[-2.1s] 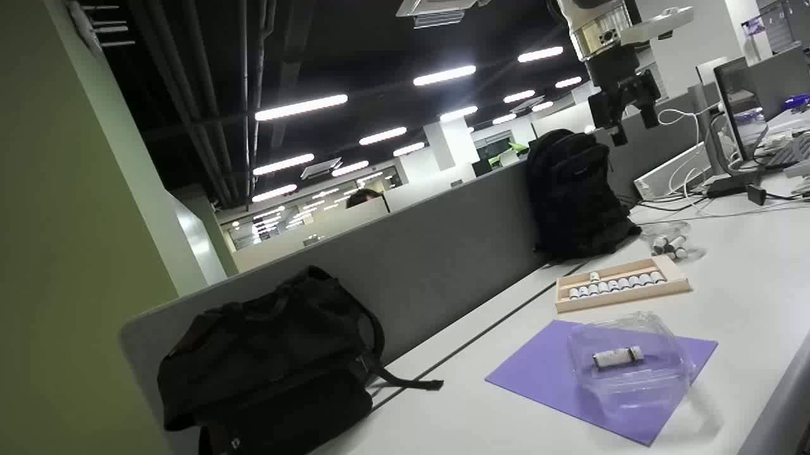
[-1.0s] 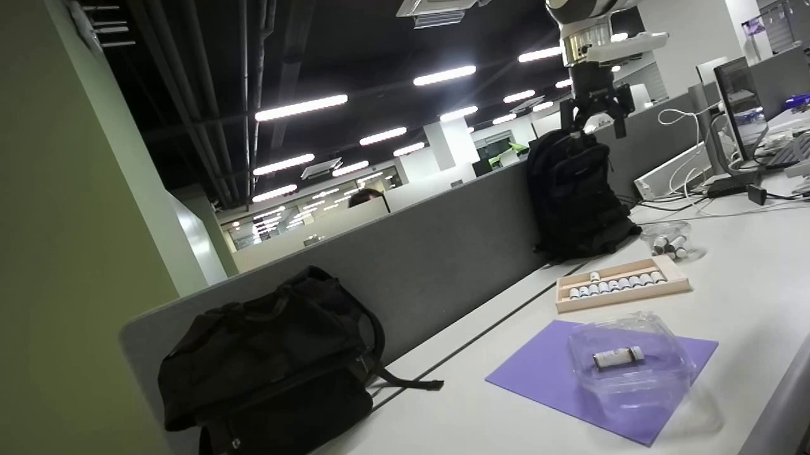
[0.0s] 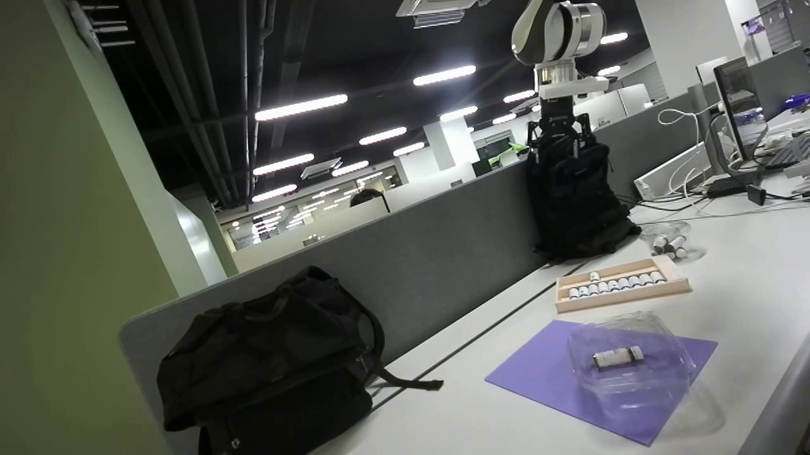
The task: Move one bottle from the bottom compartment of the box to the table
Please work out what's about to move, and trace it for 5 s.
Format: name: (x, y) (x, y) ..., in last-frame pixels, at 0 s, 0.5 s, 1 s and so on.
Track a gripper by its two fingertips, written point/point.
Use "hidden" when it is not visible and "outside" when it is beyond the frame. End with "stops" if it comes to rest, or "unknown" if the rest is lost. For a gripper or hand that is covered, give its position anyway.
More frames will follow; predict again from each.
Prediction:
gripper: (575, 158)/(541, 163) (593, 194)/(557, 199) (607, 244)/(570, 248) (596, 255)/(561, 259) (594, 257)/(559, 261) (588, 283)/(553, 288) (591, 291)/(557, 297) (583, 288)/(550, 293) (588, 282)/(555, 290) (595, 274)/(562, 283) (604, 281)/(571, 291)

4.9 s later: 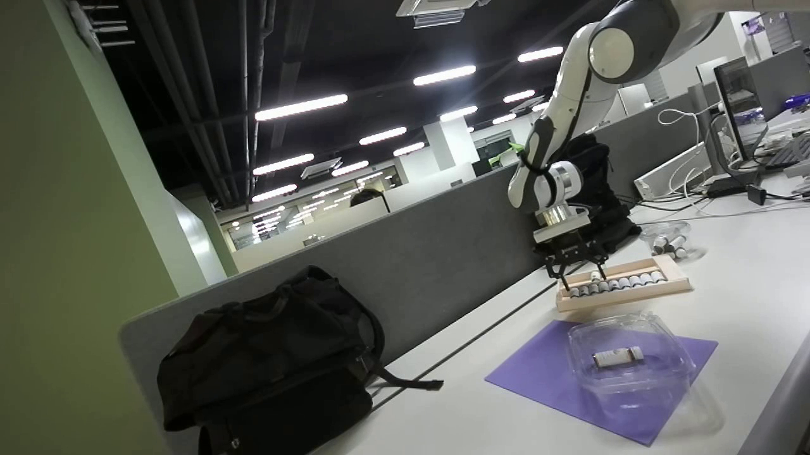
gripper: (604, 280)/(570, 290) (604, 284)/(571, 294) (606, 284)/(572, 294) (600, 284)/(567, 295) (603, 285)/(572, 299) (602, 280)/(572, 296) (602, 284)/(572, 299) (599, 287)/(576, 299) (594, 290)/(583, 295) (583, 290)/(582, 291) (565, 282)/(564, 283)

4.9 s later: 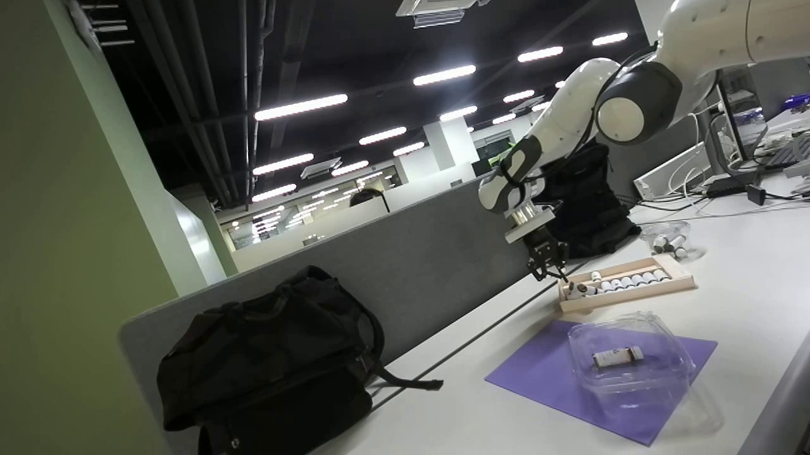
small white-labelled bottle: (586, 289) (586, 289) (586, 289) (586, 288) (586, 287) (586, 285) (587, 284) (589, 283) (590, 282) (575, 299) (560, 316)
gripper: (567, 283)/(566, 284) (573, 278)/(560, 285) (586, 271)/(558, 287) (596, 279)/(569, 295) (590, 286)/(578, 293) (594, 281)/(577, 291) (600, 267)/(573, 285) (599, 275)/(581, 286) (594, 278)/(585, 283) (555, 260)/(545, 265) (545, 300)/(535, 304)

